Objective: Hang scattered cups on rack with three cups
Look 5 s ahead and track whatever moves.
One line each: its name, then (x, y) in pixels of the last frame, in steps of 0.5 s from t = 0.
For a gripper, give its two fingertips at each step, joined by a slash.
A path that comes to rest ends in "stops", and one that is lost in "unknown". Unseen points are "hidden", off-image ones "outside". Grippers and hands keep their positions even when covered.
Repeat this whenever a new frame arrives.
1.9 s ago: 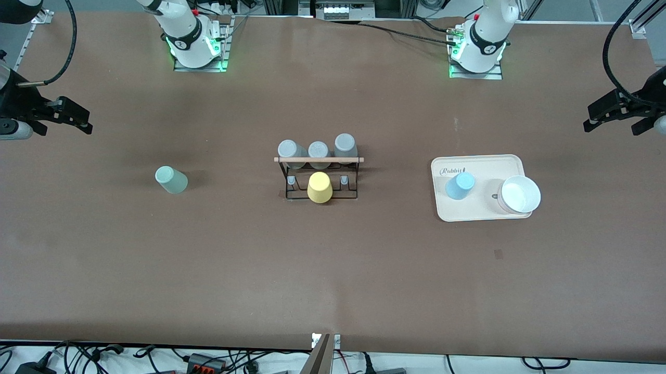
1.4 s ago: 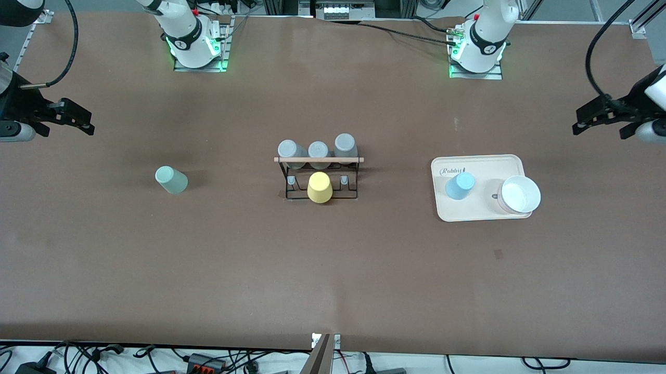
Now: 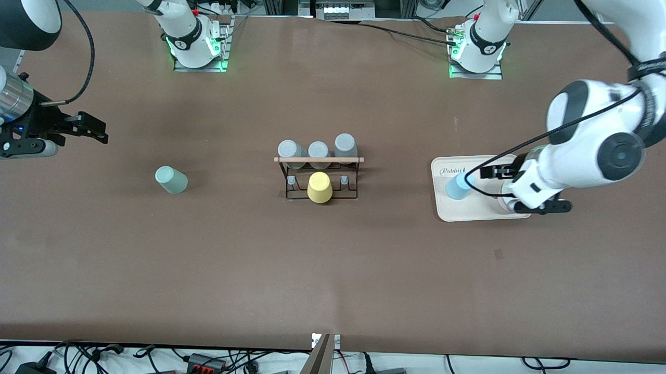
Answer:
blue cup: (460, 186) (460, 186) (460, 186) (460, 186) (460, 187) (462, 197) (450, 200) (407, 192) (365, 189) (347, 184) (342, 187)
robot's left gripper: (483, 174)/(516, 173) (460, 181)/(490, 180) (456, 182)/(484, 181) (453, 180)/(479, 178) (455, 181)/(473, 180) (458, 195)/(477, 193) (446, 193)/(466, 188) (399, 185)/(419, 177) (356, 182)/(376, 173) (338, 177)/(358, 168) (333, 182)/(352, 173)
robot's right gripper: (65, 142)/(105, 140) (66, 146)/(105, 144) (67, 148)/(106, 146) (66, 149)/(106, 147) (66, 149)/(106, 147) (67, 149)/(106, 147) (73, 153)/(111, 151) (78, 161)/(115, 159) (86, 165)/(122, 163) (100, 175)/(135, 172) (126, 176)/(157, 174)

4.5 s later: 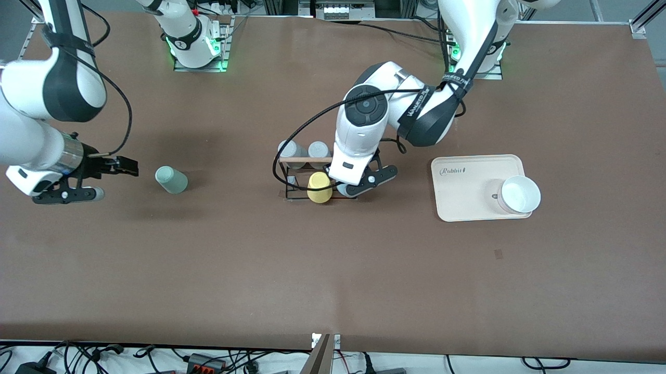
mint green cup: (172, 180) (172, 180) (172, 180) (172, 180) (172, 180) (171, 180) (171, 180) (177, 181) (226, 178) (267, 176) (278, 177)
robot's left gripper: (338, 177)/(357, 168) (333, 182)/(352, 174) (332, 182)/(350, 173) (332, 182)/(350, 173) (333, 180)/(357, 169) (373, 189)/(403, 174) (460, 196)/(494, 183) (526, 185)/(563, 177) (567, 155)/(609, 154) (580, 135)/(625, 136) (589, 133)/(636, 134)
robot's right gripper: (101, 175)/(135, 173) (127, 176)/(158, 174) (141, 179)/(171, 179) (148, 175)/(175, 176) (151, 176)/(178, 177) (152, 177)/(179, 178) (157, 177)/(176, 177) (158, 178)/(179, 177) (212, 170)/(235, 172) (255, 166)/(277, 171) (271, 169)/(292, 174)

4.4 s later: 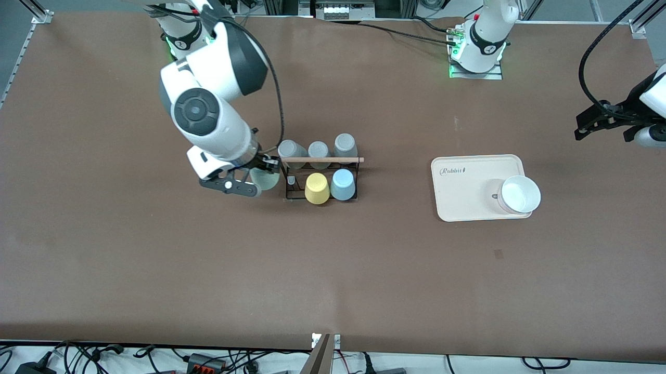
mint green cup: (264, 176) (275, 177) (286, 178) (294, 180) stops
robot's left gripper: (578, 136)/(624, 138) (584, 135)/(630, 135) (591, 131)/(638, 132) (586, 133)/(631, 133) (586, 133)/(631, 134) (586, 133)/(632, 134) (585, 133)/(630, 134) (584, 135)/(629, 136) (590, 142)/(636, 143) stops
robot's right gripper: (248, 165)/(270, 170) (270, 168)/(291, 173) (277, 168)/(298, 173) (281, 170)/(301, 175) (280, 173)/(299, 179) (274, 175)/(301, 183) (244, 177)/(275, 189) (173, 189)/(206, 201) (92, 190)/(129, 198) (21, 178)/(65, 178) (25, 169)/(69, 169)

